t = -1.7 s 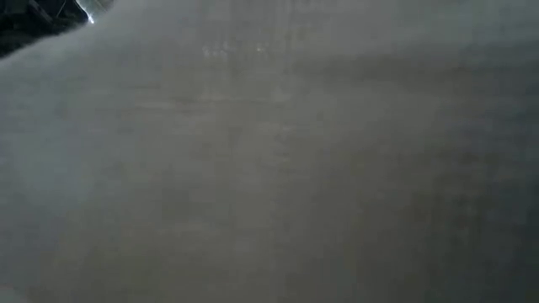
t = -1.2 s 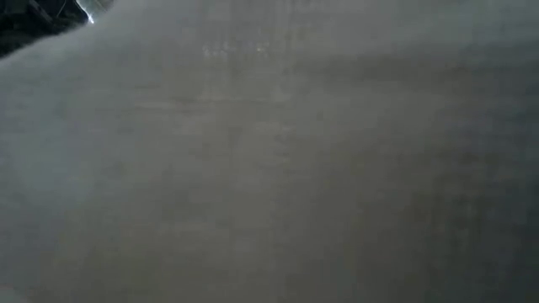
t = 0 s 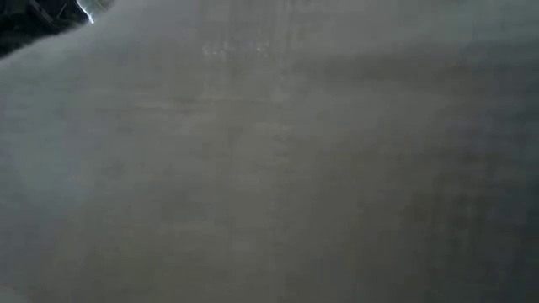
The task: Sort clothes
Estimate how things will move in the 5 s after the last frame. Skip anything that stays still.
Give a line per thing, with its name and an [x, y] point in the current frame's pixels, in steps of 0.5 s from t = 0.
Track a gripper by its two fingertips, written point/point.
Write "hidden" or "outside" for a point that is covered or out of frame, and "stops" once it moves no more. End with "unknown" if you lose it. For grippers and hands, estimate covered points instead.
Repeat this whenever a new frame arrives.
large white shirt: [269, 153] [269, 153] [269, 153] [269, 153] [271, 154] [280, 157] [316, 168] [352, 122] [363, 96] [366, 50] [319, 36]
blue striped shirt: hidden hidden hidden hidden hidden hidden [158, 153] [173, 151] [198, 156] [221, 159] [234, 165]
right gripper: outside outside outside outside outside outside [291, 122]/[286, 116] [324, 55]/[320, 49] outside outside outside

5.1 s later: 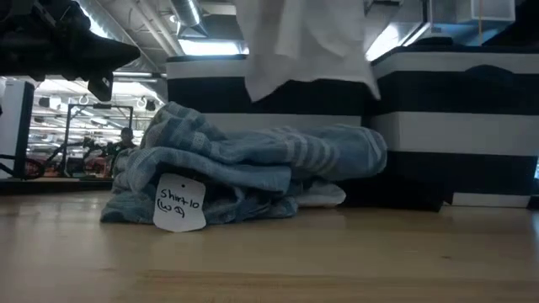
large white shirt: [307, 35] [307, 32] [299, 44] hidden hidden hidden hidden hidden hidden hidden hidden
blue striped shirt: [236, 167] [236, 167] [236, 167] [236, 167] [236, 167] [236, 167] [236, 167] [236, 167] [236, 167] [244, 170] [249, 169]
right gripper: outside outside [296, 52]/[291, 47] [304, 78]/[293, 71] [311, 90]/[297, 81] [314, 42]/[308, 32] [318, 31]/[312, 22] [285, 105]/[282, 78] [253, 179]/[252, 134] [240, 205]/[252, 159] [247, 192]/[252, 177]

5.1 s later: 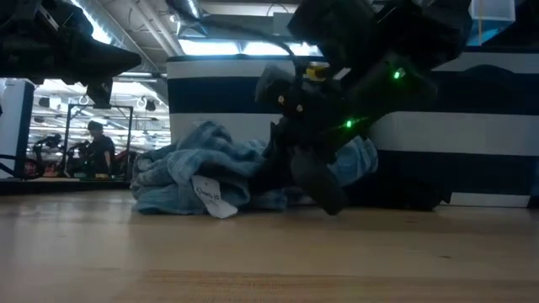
blue striped shirt: [250, 168] [270, 107] [298, 49] [345, 15] hidden hidden hidden hidden hidden hidden hidden
right gripper: [249, 189]/[252, 180] [282, 84]/[283, 80] [307, 0]/[307, 0] outside outside [409, 82]/[401, 79] [405, 98]/[391, 93] [400, 111]/[380, 106] [404, 97]/[385, 92] [398, 62]/[384, 57] [364, 15]/[359, 10]

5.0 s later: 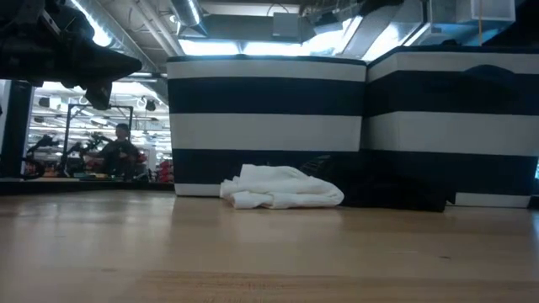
small white garment: [280, 189] [280, 189] [281, 189] [281, 190] [280, 190] [266, 155] [253, 96] [254, 19] [270, 13] [280, 63] hidden
right gripper: [364, 15]/[359, 10] [336, 37]/[342, 23] [317, 100]/[323, 80] [301, 173]/[304, 149] [289, 201]/[293, 182] [282, 141]/[283, 129] [275, 62]/[274, 56] outside [285, 0]/[281, 0] [301, 44]/[297, 9] [310, 75]/[298, 46]

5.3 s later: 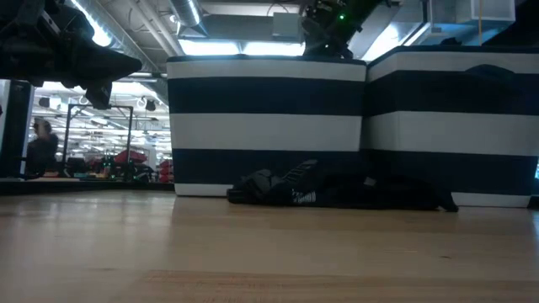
black garment: [340, 189] [340, 189] [340, 189] [340, 189] [340, 189] [340, 189] [336, 188] [332, 188] [343, 151] [350, 88] [375, 36]
right gripper: [313, 91]/[296, 72] [307, 62]/[297, 44] [302, 45]/[301, 27] [303, 81]/[310, 62] [306, 138]/[297, 126] [297, 193]/[291, 174] [293, 193]/[289, 180] [289, 194]/[288, 185] [316, 106]/[314, 99] [335, 47]/[333, 40] outside

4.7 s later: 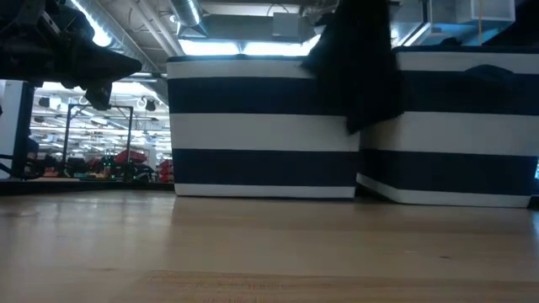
black garment: [358, 59] [386, 21] [394, 40] [399, 62] hidden hidden hidden hidden hidden hidden hidden
left gripper: [141, 66]/[139, 62] [141, 68]/[139, 64] [141, 70]/[139, 65] [141, 71]/[139, 67] [141, 72]/[139, 67] [141, 72]/[139, 67] [141, 72]/[139, 67] [141, 54]/[138, 50] [159, 18]/[154, 15] [132, 0]/[124, 0] [91, 49]/[84, 48]
right gripper: outside outside outside [407, 52]/[397, 47] [411, 88]/[388, 82] [411, 72]/[391, 67] [402, 31]/[393, 27] [402, 6]/[398, 4] [379, 0]/[375, 0] [367, 8]/[364, 5] [368, 13]/[366, 8]

